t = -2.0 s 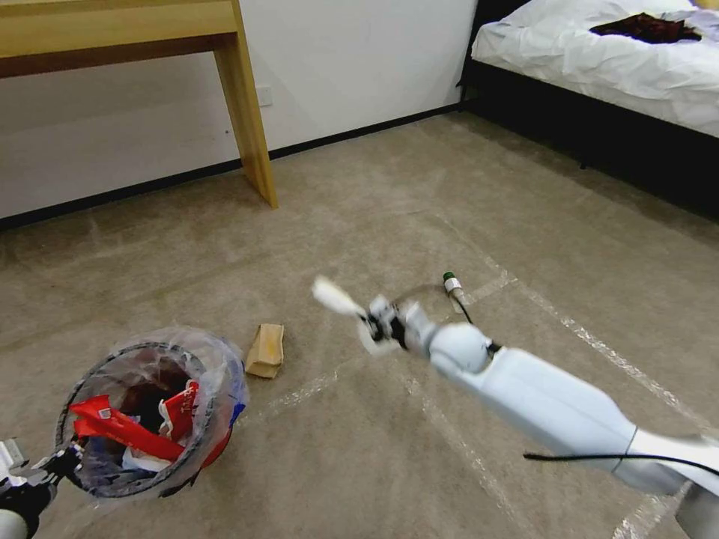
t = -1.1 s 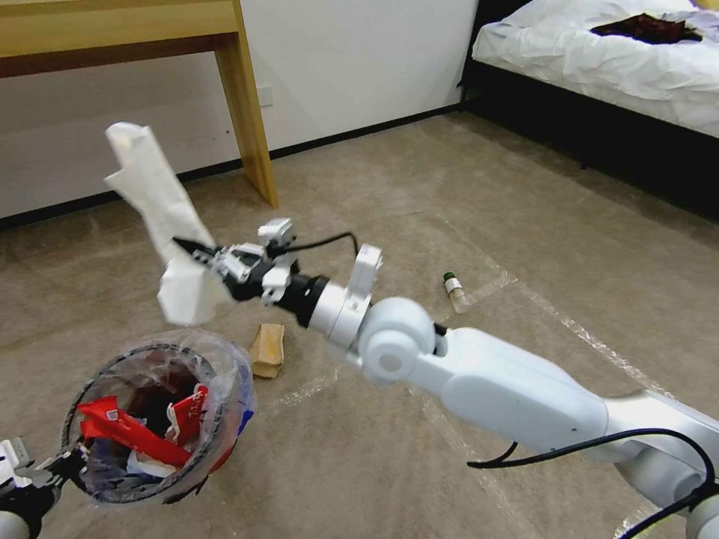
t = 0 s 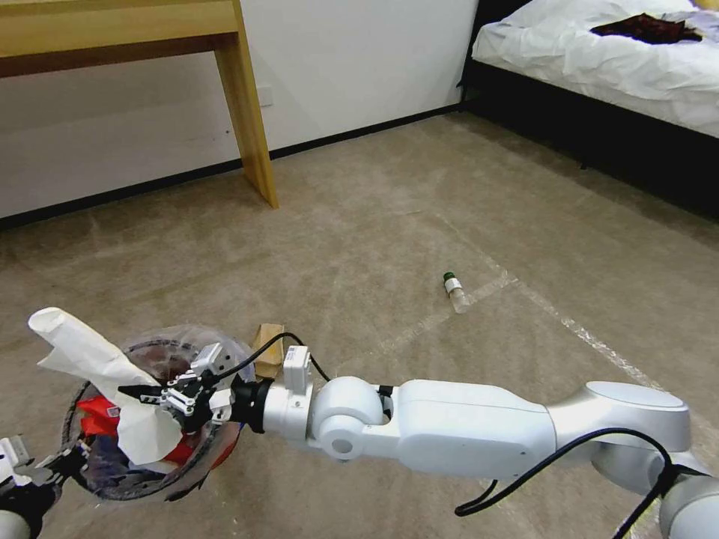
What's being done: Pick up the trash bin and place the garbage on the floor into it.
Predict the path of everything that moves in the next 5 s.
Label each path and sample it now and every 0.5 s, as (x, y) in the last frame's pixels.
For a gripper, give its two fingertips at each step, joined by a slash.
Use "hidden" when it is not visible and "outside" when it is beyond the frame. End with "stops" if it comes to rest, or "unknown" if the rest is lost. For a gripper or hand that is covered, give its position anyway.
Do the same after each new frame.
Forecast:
white paper wrapper: (110, 384) (107, 381) (120, 377) (125, 376) (140, 394) (150, 407) (150, 406) stops
robot's right gripper: (130, 385)/(130, 385) (122, 387)/(122, 387) (139, 379)/(139, 379) (143, 377)/(139, 383) (152, 354)/(126, 391) (160, 304)/(115, 356) (316, 139)/(268, 160) (575, 104)/(516, 112) (635, 199)/(566, 203) (616, 214)/(551, 217) (605, 219)/(542, 222)

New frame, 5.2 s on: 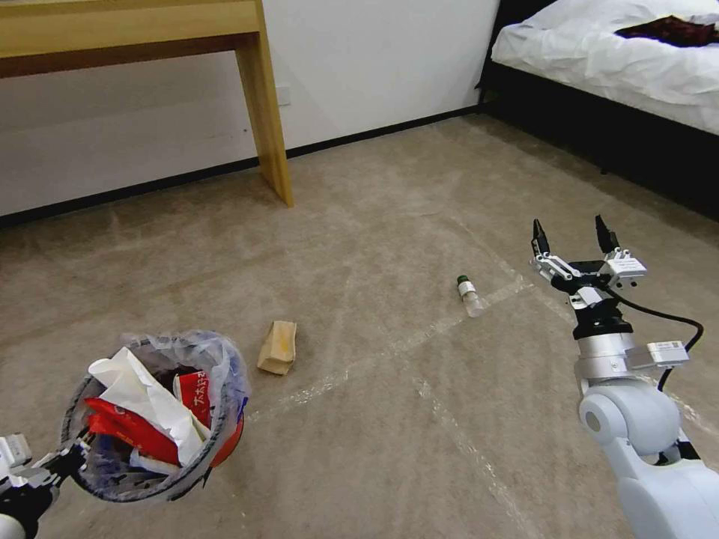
brown paper bag: (277, 348) (301, 344) (348, 338) (393, 341) (403, 350) (404, 361) (405, 370) (405, 374) stops
robot's right gripper: (601, 219)/(539, 222) (596, 221)/(535, 224) (595, 223)/(534, 226) (592, 227)/(532, 230) (588, 230)/(528, 234) (585, 233)/(526, 238) (576, 235)/(518, 240) (569, 236)/(511, 243) (525, 240)/(473, 247) (422, 285)/(379, 291) (401, 317)/(360, 323)

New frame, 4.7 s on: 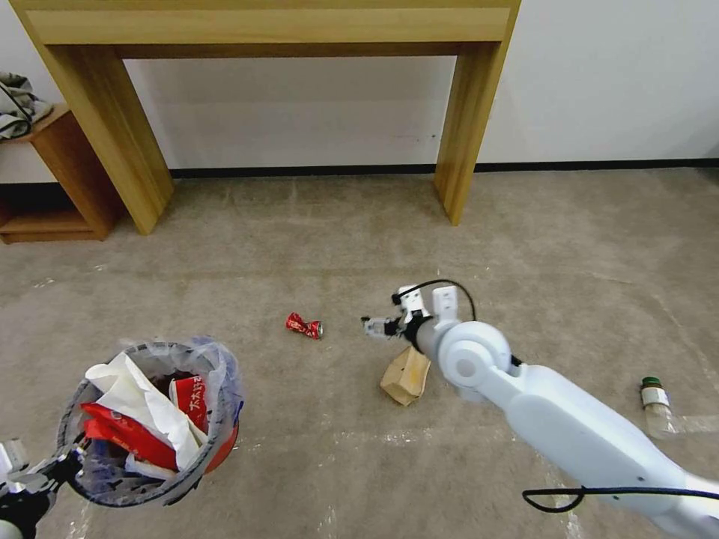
robot's right gripper: (405, 310)/(364, 316) (391, 335)/(351, 340) (411, 357)/(372, 359) (421, 355)/(384, 353) (410, 363)/(375, 360) (420, 363)/(385, 359) (426, 367)/(392, 364) (436, 365)/(402, 362) (433, 373)/(404, 371) (421, 376)/(404, 375) (411, 371)/(411, 371)

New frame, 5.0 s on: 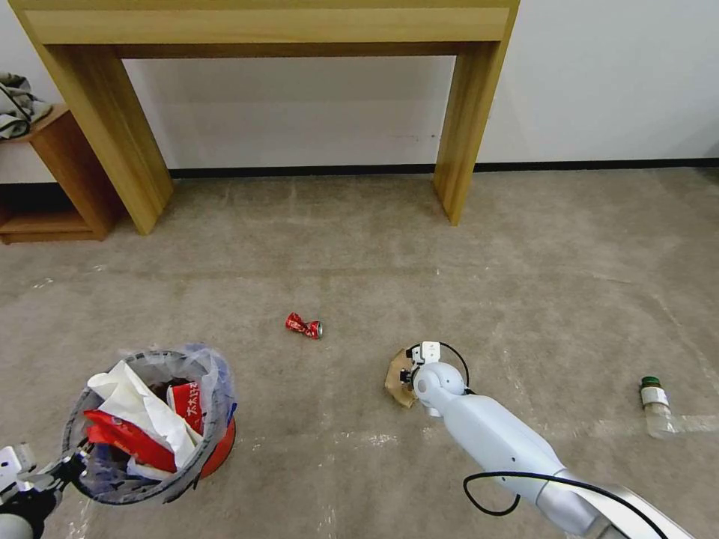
trash bin with plastic liner: (151, 424) (154, 424) (156, 414) (160, 405) (161, 397) (164, 391) (165, 387) stops
white paper wrapper: (144, 411) (148, 411) (151, 401) (155, 392) (158, 385) (158, 380) (155, 378) (156, 381) stops
brown paper bag: (407, 377) (411, 353) (360, 251) (259, 218) (149, 303) (149, 364) (158, 377) (165, 378) (164, 384) (154, 394) (157, 394)
robot's left gripper: (93, 438)/(94, 437) (97, 435)/(98, 435) (99, 424)/(100, 423) (103, 414)/(104, 413) (105, 403)/(106, 403) (107, 395)/(107, 395) (110, 393)/(110, 392) stops
robot's right gripper: (411, 371)/(411, 371) (418, 342)/(418, 341) (384, 244)/(384, 244) (226, 179)/(225, 179) (150, 281)/(149, 282) (170, 363)/(170, 363) (174, 368)/(174, 368) (178, 370)/(178, 370) (179, 376)/(179, 376) (173, 374)/(159, 394) (179, 355)/(143, 408)

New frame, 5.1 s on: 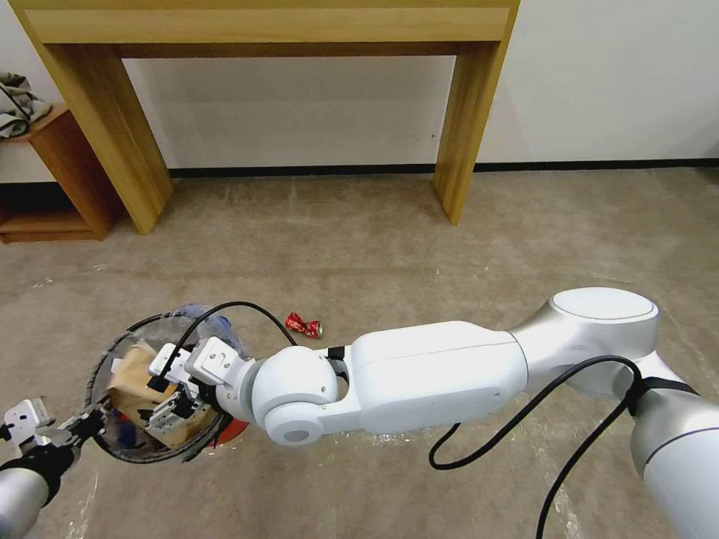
trash bin with plastic liner: (169, 384) (169, 385) (169, 386) (167, 388) (161, 387) (155, 386) (156, 387) (156, 387) (156, 389) (156, 393) (155, 397)
white paper wrapper: (155, 385) (155, 385) (154, 386) (152, 387) (145, 387) (138, 386) (139, 387) (139, 387) (139, 389) (139, 393) (139, 396)
brown paper bag: (157, 394) (174, 393) (176, 394) (175, 395) (169, 394) (163, 392) (164, 392) (165, 393) (165, 395) (164, 398) (164, 402)
robot's left gripper: (115, 394)/(116, 393) (115, 394)/(115, 394) (113, 396)/(114, 396) (111, 398)/(112, 397) (101, 400)/(102, 399) (96, 397)/(97, 397) (95, 398)/(96, 397) (97, 399)/(98, 398) (99, 400)/(100, 399) (98, 404)/(99, 403) (97, 409)/(98, 408)
robot's right gripper: (182, 352)/(142, 409) (186, 345)/(145, 404) (176, 328)/(129, 387) (121, 280)/(51, 338) (246, 126)/(184, 145) (549, 69)/(493, 65) (689, 150)/(606, 152) (662, 208)/(584, 208) (609, 237)/(540, 240) (606, 238)/(537, 241) (598, 236)/(530, 242)

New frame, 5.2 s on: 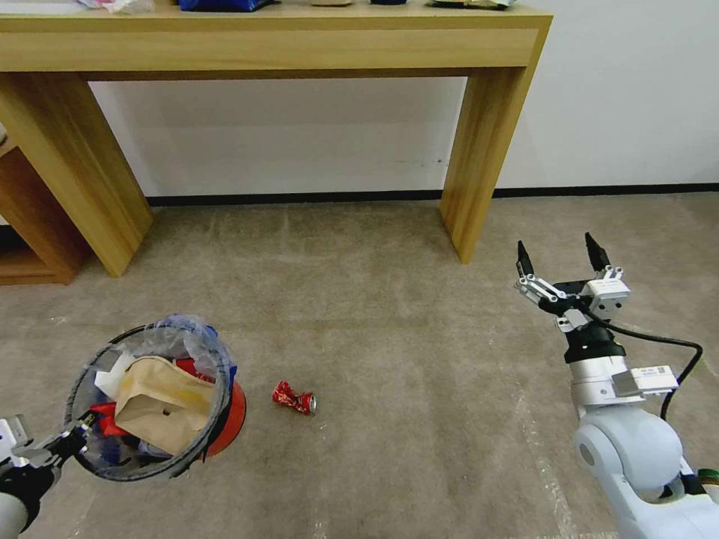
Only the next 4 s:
trash bin with plastic liner: (155, 399) (153, 395) (142, 396) (130, 398) (131, 398) (131, 399) (133, 401) stops
white paper wrapper: (138, 398) (135, 394) (122, 396) (110, 399) (110, 400) (110, 401) (113, 403) stops
brown paper bag: (164, 404) (161, 401) (149, 402) (138, 403) (138, 404) (138, 404) (141, 406) stops
robot's left gripper: (97, 409)/(98, 409) (93, 407)/(94, 406) (85, 411)/(86, 410) (69, 413)/(70, 412) (61, 419)/(62, 418) (67, 419)/(68, 418) (72, 419)/(73, 418) stops
robot's right gripper: (592, 237)/(524, 244) (508, 219)/(452, 231) (355, 237)/(310, 261) (279, 321)/(250, 366) (261, 363)/(245, 412) (297, 372)/(284, 413) (308, 376)/(295, 417) (311, 377)/(295, 416) (315, 364)/(297, 399)

